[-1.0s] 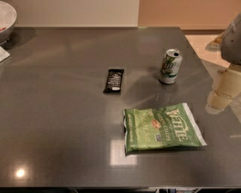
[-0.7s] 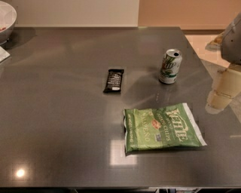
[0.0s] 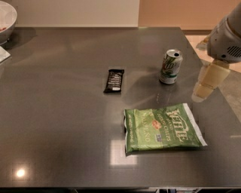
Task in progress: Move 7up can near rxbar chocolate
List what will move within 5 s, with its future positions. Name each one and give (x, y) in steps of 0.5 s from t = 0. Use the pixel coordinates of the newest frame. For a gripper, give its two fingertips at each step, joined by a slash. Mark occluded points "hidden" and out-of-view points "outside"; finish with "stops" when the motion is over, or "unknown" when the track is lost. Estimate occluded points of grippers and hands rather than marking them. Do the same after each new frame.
7up can: (171, 66) (171, 66) (171, 66) (171, 66) (171, 66) (168, 66) (159, 65) (148, 65) (139, 67) (136, 69) (134, 69)
robot gripper: (196, 99)/(197, 47) (188, 91)/(193, 46) (181, 83)/(189, 44) (174, 77)/(183, 45) (168, 75)/(174, 51) (165, 70)/(168, 56) (156, 68)/(159, 54) (146, 68)/(149, 54) (137, 70)/(140, 56) (134, 72)/(137, 57) (132, 75)/(135, 56)

